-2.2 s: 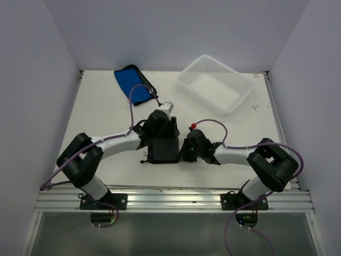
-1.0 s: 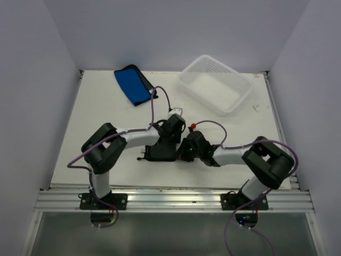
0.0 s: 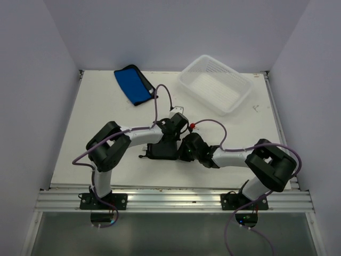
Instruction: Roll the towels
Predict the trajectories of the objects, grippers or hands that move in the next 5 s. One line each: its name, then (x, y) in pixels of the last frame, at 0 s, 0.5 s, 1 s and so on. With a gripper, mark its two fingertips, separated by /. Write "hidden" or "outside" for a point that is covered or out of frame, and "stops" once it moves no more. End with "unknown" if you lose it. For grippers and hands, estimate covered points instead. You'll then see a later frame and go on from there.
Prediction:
dark grey folded towel: (163, 147) (166, 151) (167, 155) (166, 157) stops
robot's left gripper: (175, 136)/(175, 136) (178, 138)/(178, 138) (180, 139)/(180, 139) (177, 142)/(177, 142) (175, 144)/(175, 144) (172, 142)/(172, 142) stops
robot's right gripper: (175, 156)/(175, 156) (181, 158)/(182, 158) (182, 160)/(182, 159) (184, 161)/(184, 161) (181, 166)/(183, 164) (179, 170)/(185, 167) (180, 158)/(186, 157) (177, 160)/(183, 159) (179, 160)/(179, 160) stops

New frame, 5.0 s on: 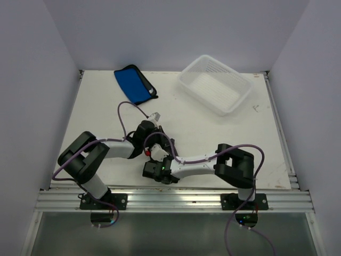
dark grey folded towel: (164, 156) (167, 156) (168, 157) (168, 159) (169, 160) (170, 165) (170, 169) stops
robot's left gripper: (172, 142)/(172, 142) (166, 138)/(170, 137) (175, 135)/(178, 135) (182, 147)/(185, 148) (180, 145)/(183, 146) (178, 148)/(179, 148) (175, 148)/(177, 148) (173, 147)/(175, 147) stops
robot's right gripper: (179, 163)/(179, 162) (181, 165)/(181, 165) (181, 165)/(181, 165) (182, 165)/(182, 165) (182, 165)/(182, 165) (183, 169)/(186, 164) (177, 171)/(182, 165) (183, 167)/(189, 164) (181, 163)/(186, 160) stops

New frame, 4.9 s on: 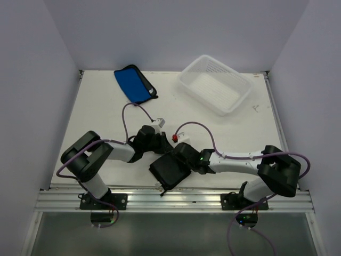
dark grey folded towel: (170, 170) (170, 170) (167, 162) (165, 162) (163, 163) (162, 165) (161, 168) (161, 170) (159, 171) stops
robot's left gripper: (172, 148)/(173, 148) (171, 146)/(172, 146) (170, 126)/(174, 126) (169, 138)/(171, 137) (168, 142)/(170, 142) (169, 145)/(171, 145) (164, 149)/(166, 148) (162, 151)/(163, 151) stops
robot's right gripper: (180, 165)/(186, 162) (182, 163)/(182, 163) (179, 153)/(179, 153) (177, 154)/(177, 154) (175, 156)/(175, 156) (173, 157)/(174, 157) (172, 158)/(172, 158) (169, 161)/(175, 157) (172, 161)/(182, 156) (172, 165)/(180, 162) (173, 167)/(179, 165)

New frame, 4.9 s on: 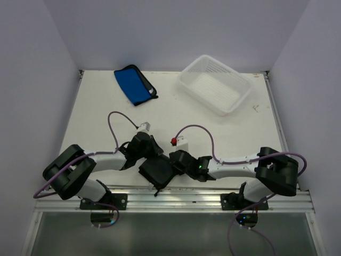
dark grey folded towel: (158, 171) (158, 170) (155, 163) (156, 154) (155, 152) (151, 155) (149, 155) (148, 155) (146, 155) (145, 155) (146, 158)
robot's left gripper: (161, 151)/(162, 150) (161, 150)/(162, 150) (162, 129)/(164, 128) (165, 122)/(167, 122) (163, 130)/(165, 130) (157, 145)/(158, 145) (158, 145)/(159, 145) (156, 146)/(157, 146) (147, 144)/(150, 144) (145, 135)/(150, 135) (159, 144)/(162, 144)
robot's right gripper: (172, 166)/(178, 164) (175, 166)/(176, 166) (172, 159)/(172, 159) (171, 151)/(171, 150) (172, 157)/(172, 157) (168, 160)/(168, 160) (164, 163)/(164, 163) (161, 163)/(161, 163) (158, 164)/(158, 163) stops

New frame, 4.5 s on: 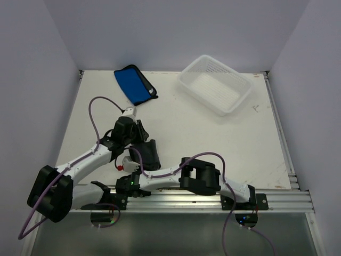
dark grey folded towel: (145, 155) (146, 158) (147, 160) (150, 164) (153, 168) (152, 170) (152, 170) (152, 170) (148, 171) stops
robot's left gripper: (144, 135)/(148, 135) (159, 143)/(162, 143) (155, 147)/(157, 147) (154, 148)/(157, 148) (152, 148)/(155, 147) (151, 148)/(153, 148) (151, 149)/(153, 148) (151, 149)/(154, 148) (151, 148)/(153, 147) (151, 139)/(155, 139) (159, 153)/(162, 152)
robot's right gripper: (157, 164)/(157, 163) (157, 164)/(157, 163) (158, 165)/(158, 164) (164, 168)/(166, 162) (167, 170)/(174, 160) (159, 172)/(171, 165) (169, 160)/(174, 159) (168, 169)/(171, 169) (162, 172)/(162, 172) (165, 172)/(165, 171) (163, 175)/(163, 174)

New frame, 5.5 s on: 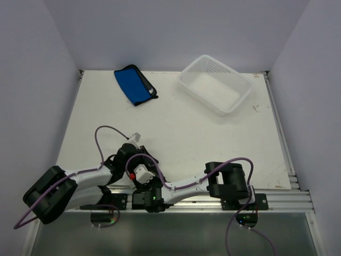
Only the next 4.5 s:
dark grey folded towel: (147, 174) (146, 175) (145, 176) (145, 176) (145, 176) (144, 176) (143, 175) (147, 172) (150, 169) (153, 166)
robot's left gripper: (156, 162)/(158, 161) (154, 162)/(156, 161) (154, 162)/(156, 161) (154, 162)/(156, 161) (154, 162)/(156, 161) (154, 162)/(156, 161) (154, 161)/(156, 160) (156, 153)/(159, 152) (162, 138)/(165, 137) (162, 139)/(165, 138)
robot's right gripper: (161, 175)/(161, 175) (161, 176)/(167, 171) (169, 176)/(175, 174) (162, 173)/(168, 174) (158, 175)/(163, 176) (157, 177)/(160, 178) (157, 178)/(158, 178) (161, 175)/(162, 175) (165, 171)/(166, 170) (167, 168)/(168, 168)

